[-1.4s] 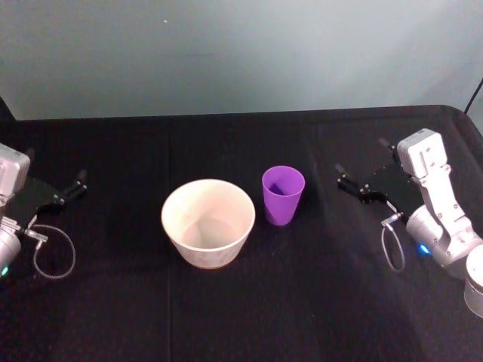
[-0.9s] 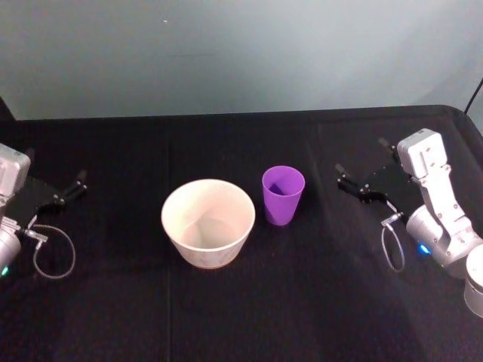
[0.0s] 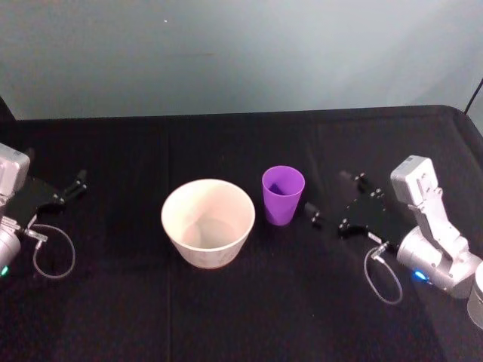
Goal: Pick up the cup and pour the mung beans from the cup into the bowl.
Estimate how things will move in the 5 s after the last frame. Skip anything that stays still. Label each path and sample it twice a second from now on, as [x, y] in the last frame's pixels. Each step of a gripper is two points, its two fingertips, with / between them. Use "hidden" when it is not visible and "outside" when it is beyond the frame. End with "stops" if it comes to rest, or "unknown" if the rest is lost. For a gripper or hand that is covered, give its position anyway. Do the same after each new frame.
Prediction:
purple plastic cup: [282, 195] [282, 195] [282, 195] [282, 195] [281, 195] [282, 194] [286, 189] [291, 185] [297, 174] [304, 137] [308, 125]
robot's right gripper: [308, 212]/[340, 181] [291, 224]/[319, 191] [284, 215]/[311, 187] [273, 209]/[300, 180] [261, 206]/[287, 176] [260, 199]/[287, 171] [261, 198]/[286, 172] [263, 195]/[283, 174] [280, 176]/[302, 154] [282, 137]/[307, 113] [288, 118]/[314, 93]

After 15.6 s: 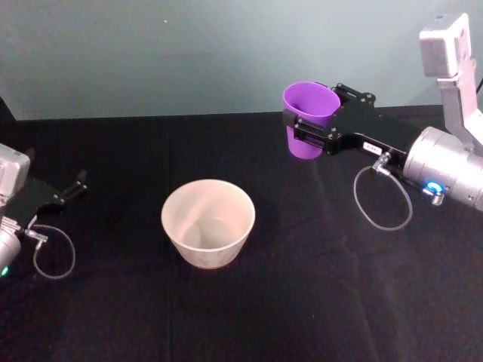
purple plastic cup: [309, 119] [309, 119] [309, 119] [309, 119] [307, 119] [294, 120] [283, 131] [271, 141] [264, 148] [259, 154] [254, 160]
green mung beans: hidden hidden hidden hidden hidden hidden hidden [275, 150] [269, 155] [259, 164] [248, 173]
robot's right gripper: [287, 120]/[313, 95] [287, 120]/[313, 95] [287, 120]/[313, 95] [287, 120]/[313, 95] [287, 120]/[313, 95] [271, 115]/[296, 91] [253, 120]/[277, 96] [252, 153]/[270, 119] [253, 166]/[261, 128] [247, 176]/[248, 140] [243, 182]/[236, 149]

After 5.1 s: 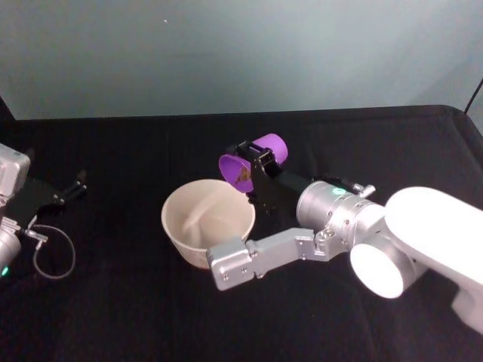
purple plastic cup: [253, 161] [250, 162] [246, 163] [239, 158] [251, 139] [291, 111] [292, 147] [291, 154] [287, 155] [288, 172] [286, 186]
green mung beans: [246, 174] [235, 188] [215, 221] [209, 232] stops
robot's right gripper: [243, 182]/[234, 151] [243, 182]/[229, 155] [242, 183]/[223, 162] [238, 178]/[214, 165] [239, 153]/[228, 124] [277, 120]/[302, 89] [273, 153]/[299, 133] [273, 156]/[298, 136] [267, 152]/[291, 131] [269, 176]/[291, 154] [267, 185]/[290, 165]

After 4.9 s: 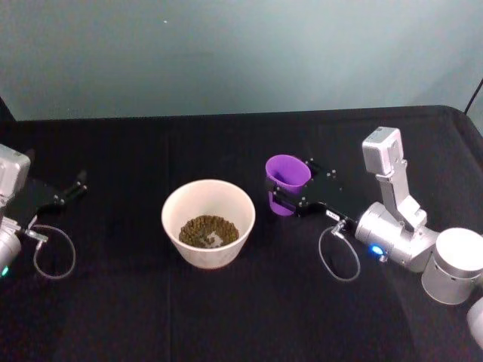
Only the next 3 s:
purple plastic cup: [286, 185] [285, 189] [284, 194] stops
robot's right gripper: [268, 185]/[290, 165] [266, 190]/[288, 170] [265, 193]/[287, 173] [262, 196]/[292, 169] [291, 145]/[329, 125] [337, 136]/[385, 124] [338, 135]/[385, 123]

